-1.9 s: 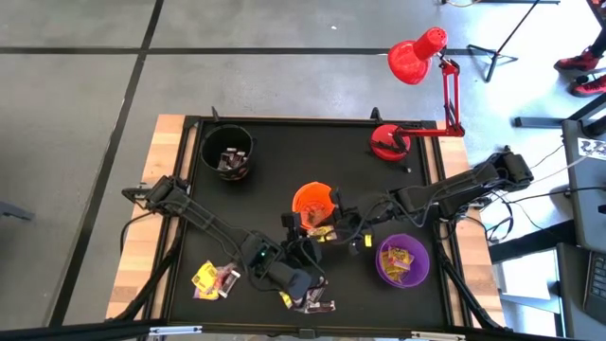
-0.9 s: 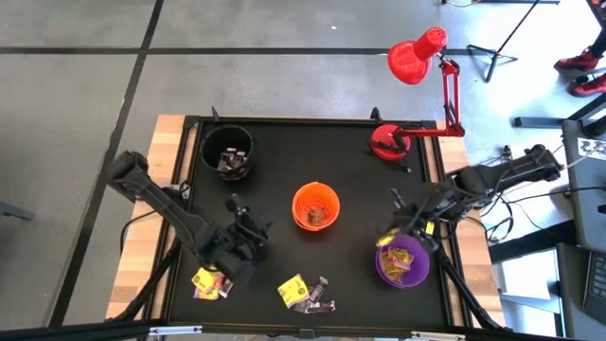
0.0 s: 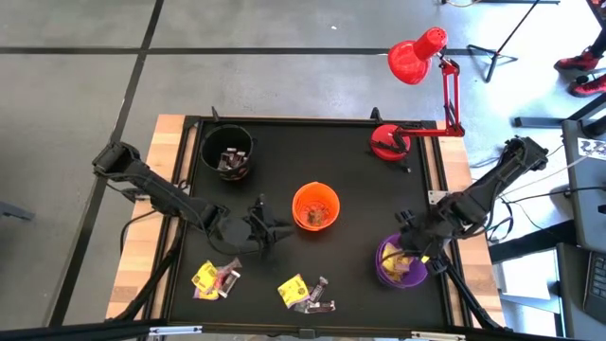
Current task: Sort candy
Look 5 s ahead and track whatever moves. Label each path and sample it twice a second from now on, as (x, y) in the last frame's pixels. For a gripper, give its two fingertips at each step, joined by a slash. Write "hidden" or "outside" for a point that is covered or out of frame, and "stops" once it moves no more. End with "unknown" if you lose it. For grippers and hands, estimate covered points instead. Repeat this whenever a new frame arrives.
yellow candy packet: (293, 291) (293, 291) (293, 291) (293, 291) (295, 292) (296, 292) (299, 282) (316, 257) (328, 239) (333, 233) (346, 238)
left gripper: (287, 221)/(294, 232) (277, 230)/(286, 241) (278, 244)/(287, 257) (294, 265)/(292, 284) (303, 279)/(289, 297) (302, 283)/(291, 296) (300, 280)/(297, 285) (312, 256)/(315, 260) (321, 239)/(324, 242) (328, 232)/(330, 236) (321, 231)/(331, 238)
right gripper: (391, 247)/(394, 251) (382, 237)/(393, 255) (378, 234)/(393, 255) (378, 233)/(393, 255) (378, 233)/(393, 255) (378, 233)/(393, 255) (376, 233)/(391, 254) (370, 232)/(383, 251) (347, 220)/(356, 238) (333, 223)/(339, 241) (348, 228)/(353, 239)

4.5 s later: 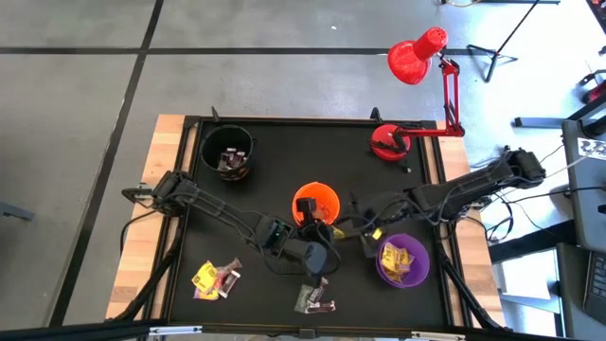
yellow candy packet: (333, 233) (346, 238) (358, 242) (369, 246) (381, 250) (392, 254) (395, 258) (399, 262) stops
left gripper: (328, 232)/(330, 236) (321, 231)/(331, 238) (314, 229)/(331, 241) (314, 233)/(332, 244) (314, 236)/(333, 248) (314, 240)/(333, 251) (314, 224)/(327, 235) (313, 209)/(321, 219) (302, 207)/(305, 219) (301, 205)/(304, 216) (299, 203)/(302, 214)
right gripper: (333, 223)/(339, 241) (348, 228)/(353, 239) (364, 234)/(366, 238) (373, 238)/(376, 242) (382, 242)/(386, 247) (391, 245)/(396, 251) (370, 248)/(378, 260) (348, 250)/(360, 268) (334, 256)/(345, 273) (326, 265)/(338, 280) (318, 274)/(331, 287)

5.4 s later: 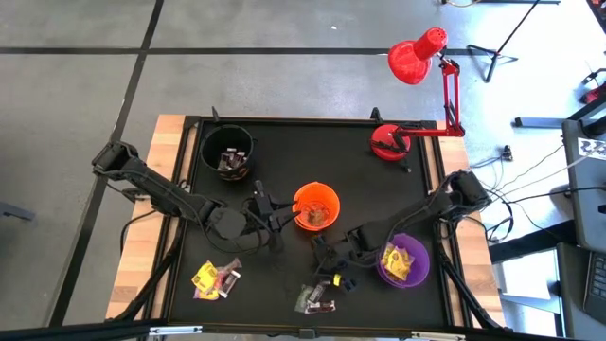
brown chocolate bar: (318, 291) (317, 292) (313, 284) (309, 273) (307, 246) (307, 214) (306, 214) (305, 216) (303, 220) (302, 223) (302, 224)
left gripper: (298, 202)/(301, 212) (298, 202)/(301, 212) (298, 205)/(301, 215) (298, 208)/(300, 219) (297, 217)/(299, 228) (296, 224)/(298, 236) (295, 218)/(298, 230) (295, 216)/(299, 227) (295, 218)/(299, 227) stops
right gripper: (312, 281)/(326, 293) (312, 287)/(321, 294) (311, 279)/(317, 285) (309, 269)/(314, 274) (310, 242)/(312, 247) (312, 211)/(313, 215) (312, 211)/(313, 215) (311, 214)/(312, 219) (308, 219)/(310, 224) (306, 224)/(308, 228) (304, 224)/(309, 234)

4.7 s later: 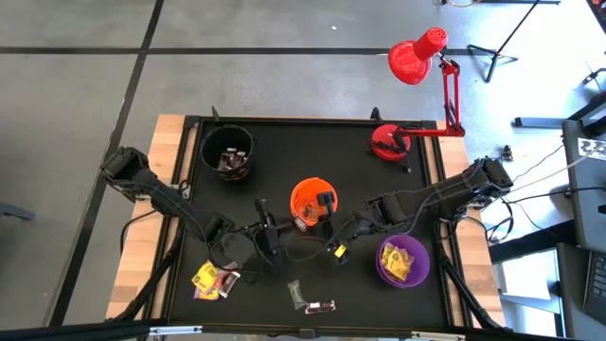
brown chocolate bar: (301, 224) (302, 224) (296, 213) (276, 182) (244, 155) (233, 148) hidden (231, 155) stops
left gripper: (296, 222)/(299, 227) (297, 222)/(299, 226) (290, 213)/(292, 216) (266, 183)/(268, 186) (237, 157)/(239, 160) (232, 151)/(236, 156) (246, 152)/(255, 162) (263, 167)/(270, 177) (271, 170)/(277, 179) (273, 170)/(275, 183) (274, 171)/(272, 188)
right gripper: (305, 226)/(307, 230) (304, 222)/(311, 237) (323, 222)/(330, 240) (337, 216)/(343, 237) (345, 214)/(351, 235) (347, 221)/(353, 241) (340, 238)/(347, 256) (323, 259)/(333, 274) (296, 280)/(309, 290) (291, 288)/(301, 295) (294, 292)/(298, 296)

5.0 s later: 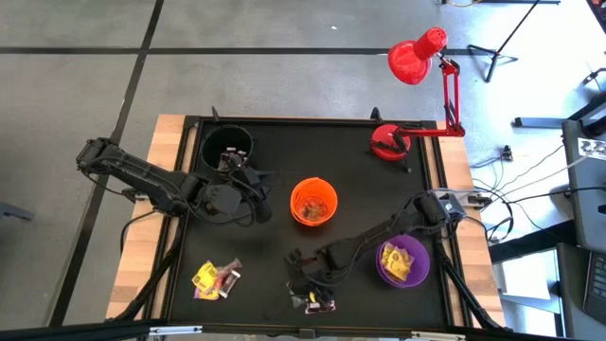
yellow candy packet: (393, 257) (393, 257) (393, 257) (393, 257) (393, 257) (394, 257) (403, 258) (416, 264) (418, 271) stops
yellow candy packet: (398, 263) (398, 263) (398, 263) (398, 263) (398, 263) (398, 263) (408, 265) (421, 269) (426, 275) stops
grey-green wrapped candy: (296, 295) (316, 281) (335, 267) (359, 246) (358, 244) (358, 244) (358, 245) (356, 246) stops
purple bowl: (402, 260) (402, 260) (402, 260) (402, 260) (402, 260) (403, 261) (412, 263) (425, 268) (428, 273) stops
right gripper: (294, 292)/(298, 296) (315, 278)/(320, 283) (337, 264)/(341, 269) (396, 241)/(402, 252) (402, 224)/(411, 239) (370, 230)/(379, 246) (353, 234)/(361, 251) (352, 239)/(360, 253) (351, 241)/(357, 252) (350, 242)/(356, 250) (350, 242)/(354, 248)

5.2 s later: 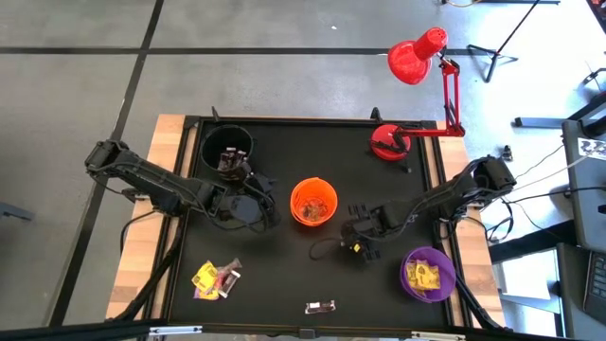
grey-green wrapped candy: (352, 245) hidden (325, 205) (320, 193) (315, 199) (312, 205) stops
brown chocolate bar: (320, 307) (320, 307) (320, 307) (320, 307) (320, 307) (320, 307) (320, 307) (320, 307) (319, 306) (316, 296) (313, 288)
right gripper: (350, 242)/(353, 247) (340, 227)/(342, 231) (329, 202)/(330, 206) (325, 200)/(328, 206) (322, 230)/(328, 242) (319, 260)/(330, 275) (314, 283)/(328, 296) (312, 297)/(326, 308) (315, 301)/(323, 309) (314, 293)/(319, 298) (312, 284)/(316, 289)

